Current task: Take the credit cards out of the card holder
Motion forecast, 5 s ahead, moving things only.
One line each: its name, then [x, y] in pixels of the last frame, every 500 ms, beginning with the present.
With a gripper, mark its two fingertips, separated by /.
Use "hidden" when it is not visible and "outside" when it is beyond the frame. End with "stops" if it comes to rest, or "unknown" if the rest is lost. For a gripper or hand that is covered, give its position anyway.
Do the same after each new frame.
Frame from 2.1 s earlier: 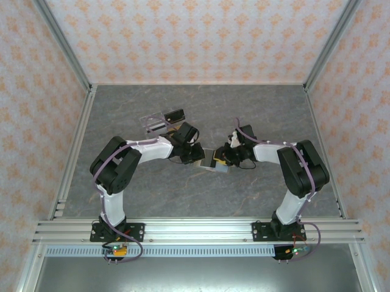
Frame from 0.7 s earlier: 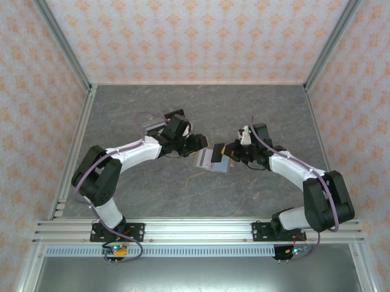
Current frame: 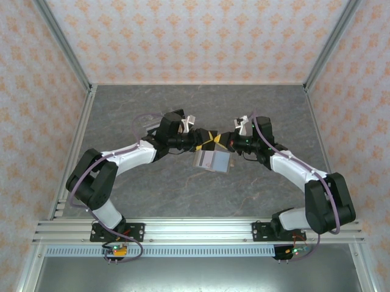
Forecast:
black credit card: [210, 140] [207, 138] [195, 120] hidden hidden hidden [174, 113] stops
robot's left gripper: [207, 143]/[212, 138] [205, 138]/[205, 138] [193, 123]/[193, 123] [182, 111]/[182, 112] [176, 111]/[176, 111] [176, 111]/[176, 111] [174, 112]/[174, 112] [172, 108]/[175, 113] [167, 98]/[174, 104] [162, 118]/[178, 121] [164, 132]/[181, 129]
robot's right gripper: [216, 140]/[216, 140] [216, 137]/[218, 140] [223, 136]/[239, 145] [224, 136]/[242, 144] [224, 135]/[241, 143] [223, 136]/[239, 144] [222, 136]/[239, 145] [222, 135]/[238, 144] [220, 137]/[236, 145] [205, 153]/[217, 156] [210, 155]/[218, 156]

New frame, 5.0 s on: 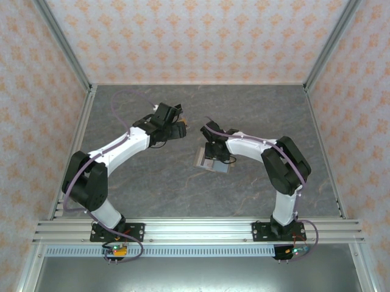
robot's left gripper: [164, 132]/[181, 129] [182, 147]/[191, 145] [196, 161]/[201, 160] stops

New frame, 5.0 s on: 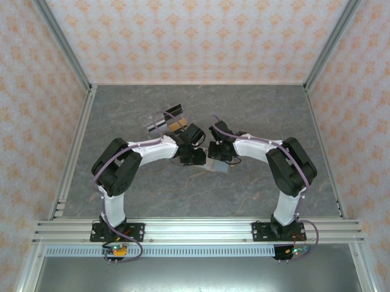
pale pink credit card: [206, 158] [206, 158] [211, 159] [215, 160] [219, 160] [224, 160] stops
robot's left gripper: [197, 162]/[202, 162] [199, 163]/[204, 162] [201, 164]/[204, 163] [207, 163]/[211, 162] [216, 163]/[221, 161] [219, 163]/[227, 160] [213, 158]/[218, 156] [214, 162]/[219, 160] [215, 162]/[219, 160] stops
robot's right gripper: [212, 155]/[216, 156] [212, 155]/[216, 156] [212, 155]/[216, 156] [215, 151]/[223, 154] [229, 146]/[236, 150] [234, 148]/[241, 152] [228, 156]/[232, 157] [225, 156]/[230, 158] stops

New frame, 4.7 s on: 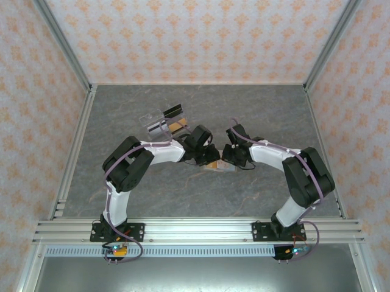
pale pink credit card: [224, 159] [222, 159] [208, 158] [193, 132] [172, 117] hidden hidden hidden hidden [156, 128] [156, 128]
robot's left gripper: [217, 160]/[219, 159] [216, 159]/[216, 159] [206, 156]/[206, 156] [191, 130]/[191, 130] [171, 114]/[171, 114] [165, 117]/[165, 117] [161, 118]/[161, 118] [157, 122]/[157, 122] [156, 124]/[156, 124] [155, 123]/[157, 127] [154, 108]/[159, 112]
robot's right gripper: [225, 158]/[229, 160] [227, 159]/[230, 160] [226, 156]/[230, 158] [220, 141]/[235, 148] [220, 140]/[238, 146] [220, 140]/[239, 146] [220, 140]/[239, 147] [220, 141]/[239, 147] [220, 141]/[239, 148] [221, 141]/[240, 148] [221, 145]/[237, 150]

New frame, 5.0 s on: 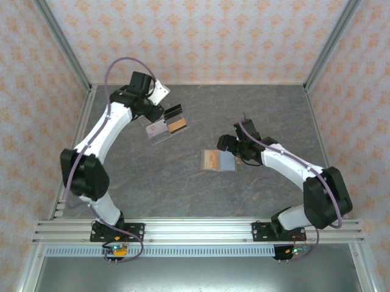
robot's left gripper: [155, 108]/[159, 112] [159, 135]/[168, 135] [175, 151]/[184, 150] [201, 156]/[206, 155] [204, 155]/[208, 155] [205, 158]/[206, 157] stops
robot's right gripper: [221, 144]/[238, 150] [212, 156]/[220, 159] [214, 155]/[219, 157] [216, 156]/[219, 158] [217, 156]/[219, 157] [217, 157]/[220, 158] [216, 156]/[218, 157] [215, 156]/[218, 157] [215, 156]/[217, 158] [217, 155]/[217, 155] [219, 157]/[221, 159]

